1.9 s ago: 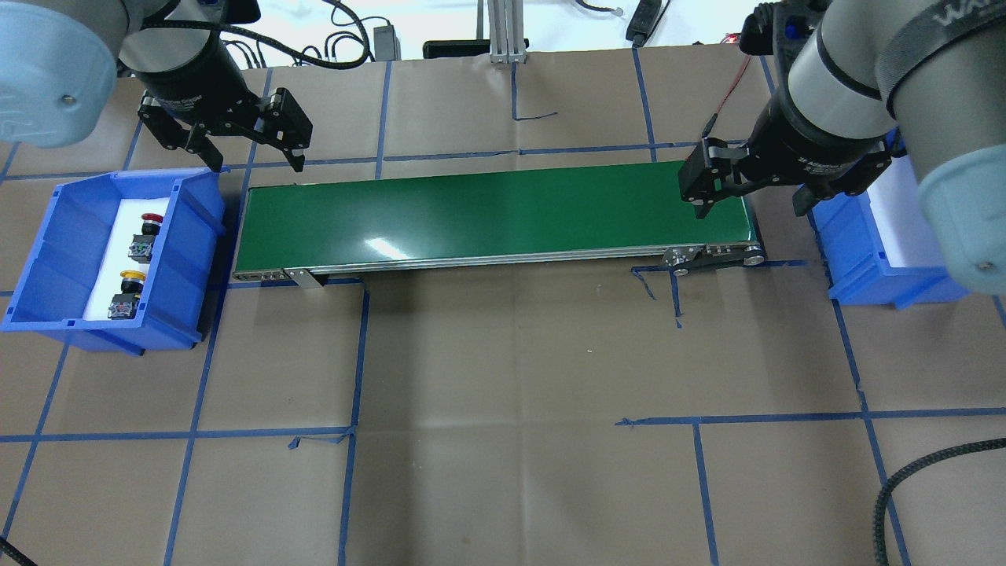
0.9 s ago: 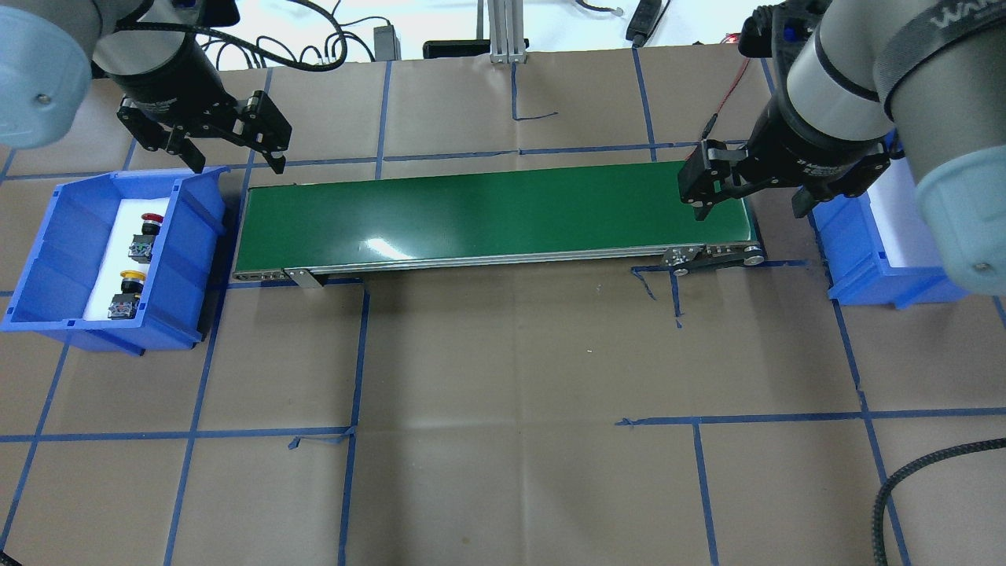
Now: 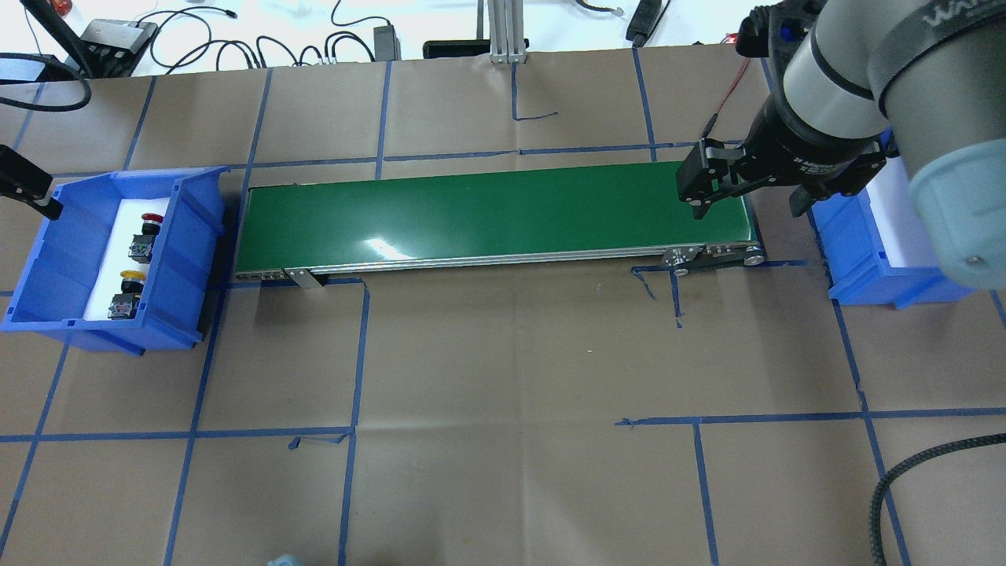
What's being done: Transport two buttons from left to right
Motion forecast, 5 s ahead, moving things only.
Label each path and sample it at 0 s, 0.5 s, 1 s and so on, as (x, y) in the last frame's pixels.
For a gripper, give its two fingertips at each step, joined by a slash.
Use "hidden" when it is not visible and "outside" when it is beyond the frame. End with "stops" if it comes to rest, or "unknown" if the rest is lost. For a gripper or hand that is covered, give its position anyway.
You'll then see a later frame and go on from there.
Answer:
yellow-capped push button: (127, 296) (127, 296) (127, 296) (127, 296) (127, 296) (126, 294) (107, 277) (63, 240) (60, 186) (177, 165) (268, 169)
robot's left gripper: outside/(53, 214) outside/(49, 233) (39, 262)/(99, 260) (82, 287)/(137, 285) (104, 304)/(155, 302) (115, 304)/(146, 303) (97, 284)/(123, 284) (50, 249)/(77, 248) (51, 195)/(79, 197) (160, 160)/(187, 164) (277, 174)/(303, 177)

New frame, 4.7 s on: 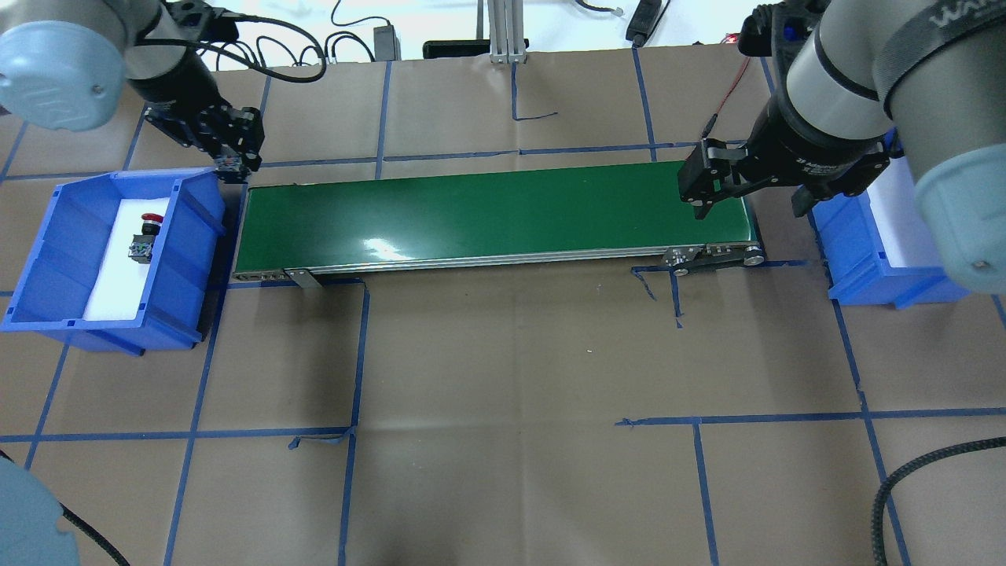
yellow-capped push button: (233, 156) (298, 180) (320, 206) (332, 209) (342, 211) (353, 214) (365, 212) (379, 211) (392, 209) (405, 208) (418, 207)
robot's left gripper: (224, 163)/(251, 166) (296, 187)/(321, 190) (313, 212)/(336, 215) (305, 212)/(343, 215) (272, 184)/(330, 188) (241, 165)/(308, 168) (217, 164)/(285, 167) (123, 169)/(190, 170) (49, 188)/(112, 190) (48, 193)/(106, 196) (64, 197)/(119, 201)

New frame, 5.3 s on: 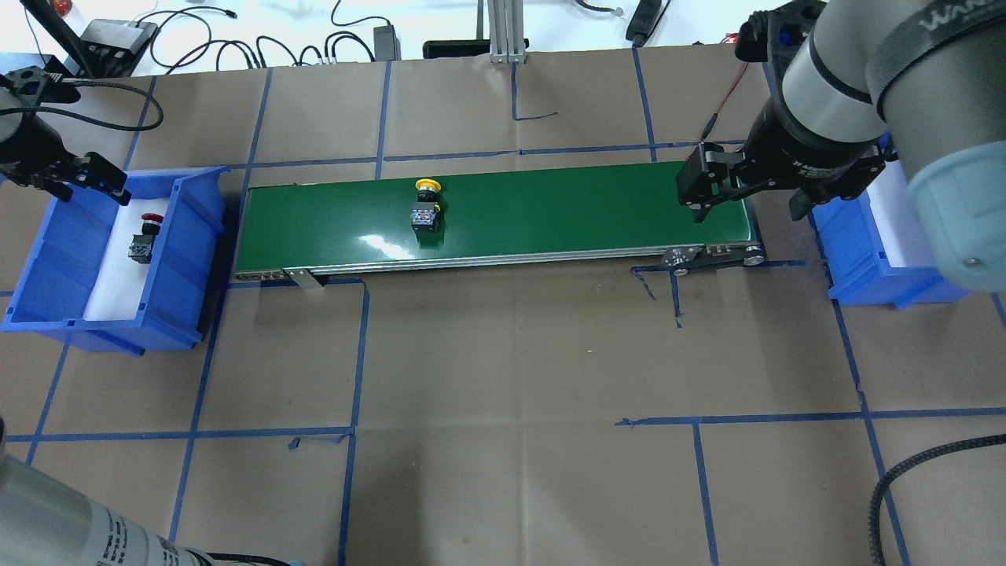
yellow-capped push button: (426, 206) (440, 205) (454, 204) (467, 203) (481, 202) (494, 201) (508, 200) (523, 199) (538, 197) (552, 197) (567, 196)
red-capped push button: (145, 237) (145, 237) (145, 237) (145, 237) (145, 237) (139, 234) (109, 216) (74, 195) (107, 170) (199, 159) (253, 171)
robot's left gripper: (67, 197)/(122, 201) (75, 200)/(129, 203) (103, 211)/(154, 214) (118, 229)/(168, 231) (130, 241)/(171, 243) (136, 242)/(158, 242) (101, 223)/(125, 224) (51, 199)/(78, 199) (88, 181)/(117, 177) (202, 161)/(231, 157) (245, 179)/(273, 175)

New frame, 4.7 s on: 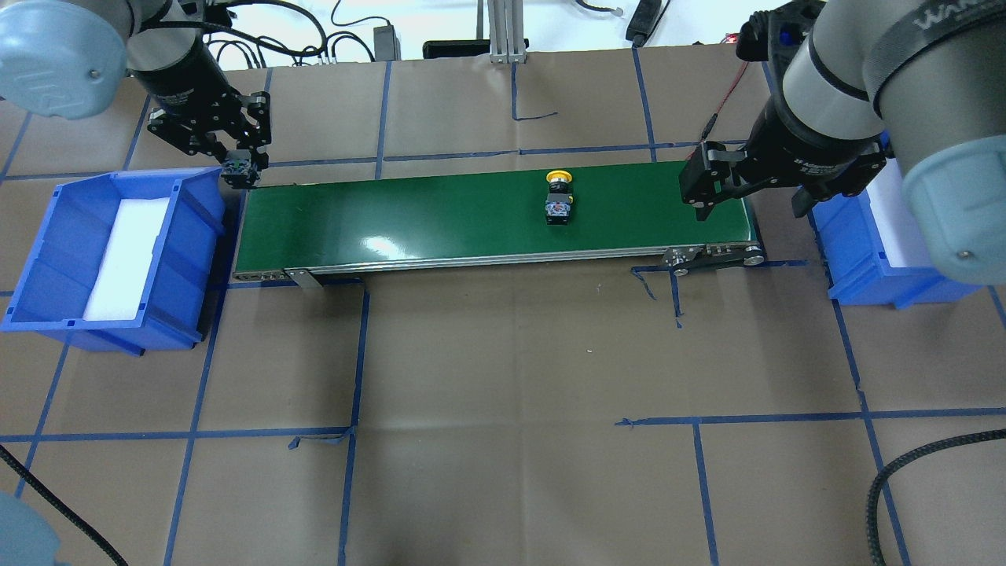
yellow-capped push button: (558, 197) (574, 195) (588, 194) (604, 193) (619, 192) (634, 192) (646, 192) (661, 182) (714, 146) (811, 119) (871, 155)
red-capped push button: (242, 159) (263, 181) (289, 205) (307, 216) (324, 220) (338, 219) (353, 218) (368, 216) (383, 215) (397, 214) (411, 213)
robot's left gripper: (231, 168)/(261, 163) (252, 188)/(280, 184) (282, 216)/(307, 212) (281, 220)/(320, 213) (245, 197)/(307, 186) (230, 186)/(301, 176) stops
robot's right gripper: (701, 212)/(790, 209) (684, 194)/(765, 193) (665, 172)/(739, 171) (640, 152)/(705, 156) (621, 152)/(680, 157) (618, 173)/(675, 178) (620, 192)/(673, 196) (639, 199)/(665, 200) (690, 151)/(719, 152) (825, 111)/(857, 112) (912, 147)/(943, 146)

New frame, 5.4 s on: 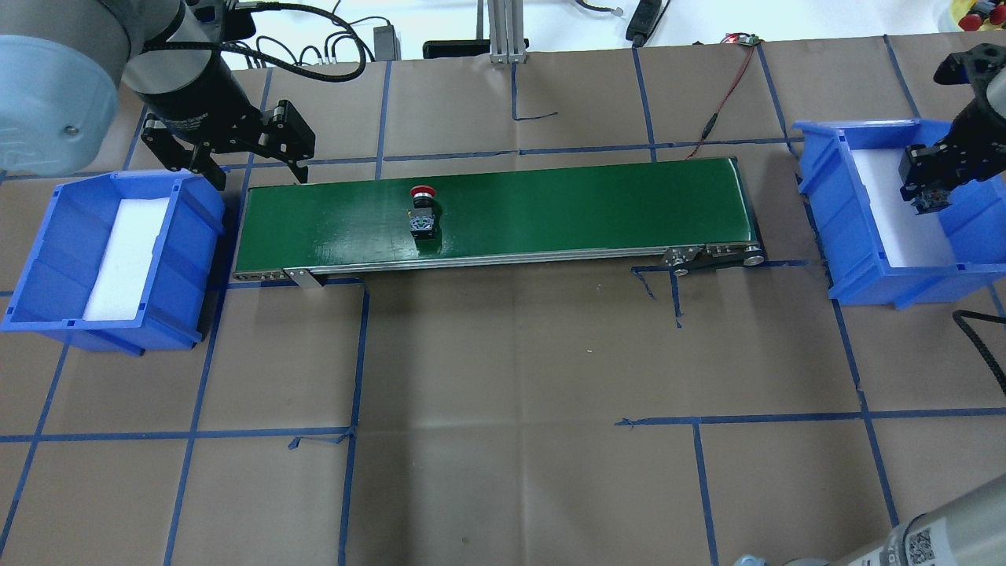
yellow-capped push button: (924, 187) (907, 223) (899, 236) stops
red-capped push button: (423, 212) (437, 210) (450, 209) (462, 209) (476, 208) (490, 208) (504, 206) (519, 206) (532, 204) (547, 204) (560, 202)
robot's right gripper: (907, 195)/(936, 193) (890, 231)/(917, 230) (880, 244)/(906, 244) (874, 233)/(932, 234) (907, 189)/(973, 187) (905, 106)/(977, 96) (812, 84)/(885, 80) (722, 104)/(797, 105) (655, 133)/(729, 134) (646, 152)/(718, 153) (640, 159)/(709, 160)

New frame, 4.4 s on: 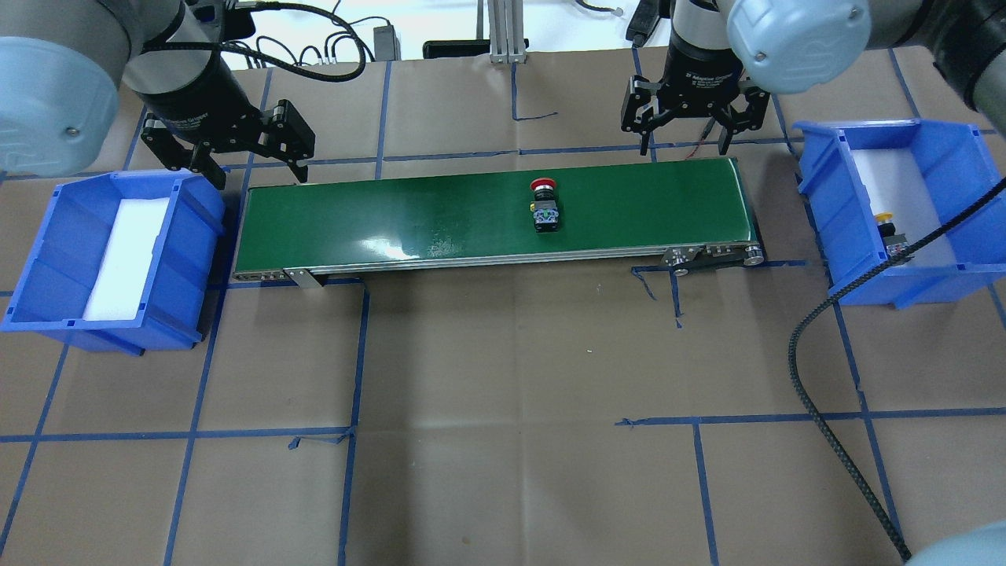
red-capped push button: (545, 204) (559, 203) (574, 201) (587, 201) (603, 200) (618, 200) (633, 199) (648, 198) (669, 192) (719, 163) (811, 119)
robot's right gripper: (647, 150)/(719, 150) (641, 161)/(710, 161) (635, 149)/(701, 151) (629, 162)/(693, 165) (621, 180)/(684, 181) (615, 189)/(675, 189) (610, 190)/(667, 190) (614, 202)/(669, 201) (638, 213)/(678, 213) (702, 180)/(729, 179) (832, 128)/(861, 124)

